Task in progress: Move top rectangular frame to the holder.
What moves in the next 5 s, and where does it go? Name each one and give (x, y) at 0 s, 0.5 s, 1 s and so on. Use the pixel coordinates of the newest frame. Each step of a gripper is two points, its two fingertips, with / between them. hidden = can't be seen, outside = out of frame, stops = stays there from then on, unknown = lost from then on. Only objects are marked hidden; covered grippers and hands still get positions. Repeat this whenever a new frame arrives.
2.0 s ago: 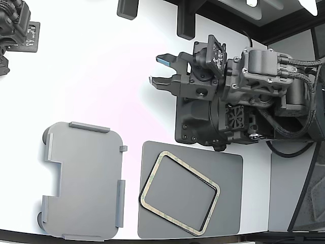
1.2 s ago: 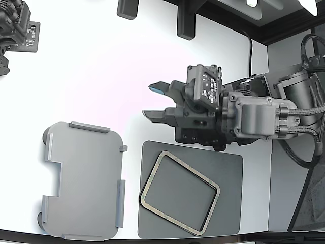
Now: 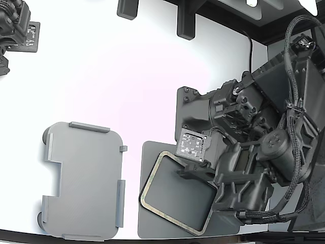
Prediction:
rectangular frame with tan adhesive backing: (180, 194) (180, 194) (180, 194) (180, 194) (180, 194) (180, 194) (181, 195) (182, 196) (168, 207) (127, 207) (80, 202)
right gripper: (181, 161)/(177, 172) (180, 159)/(176, 169) (178, 156)/(174, 166) (178, 155)/(174, 164) (178, 156)/(174, 165) (177, 159)/(174, 164) (176, 160)/(174, 164) (175, 161)/(174, 165) (171, 164)/(170, 169) (143, 166)/(141, 171) (104, 167)/(103, 172)

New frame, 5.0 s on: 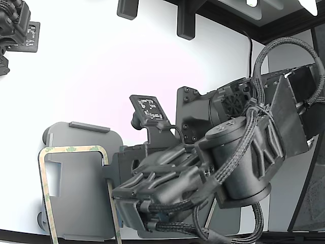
rectangular frame with tan adhesive backing: (80, 202) (84, 195) (86, 187) (87, 183) (87, 182) (87, 181) stops
right gripper: (104, 167)/(103, 172) (111, 165)/(109, 170) (114, 159)/(112, 163) (115, 156)/(113, 160) (115, 155)/(114, 159) (115, 155)/(113, 158) (114, 155)/(112, 158) (113, 154)/(112, 159) (112, 148)/(109, 155) (116, 114)/(107, 121) (143, 47)/(133, 68)

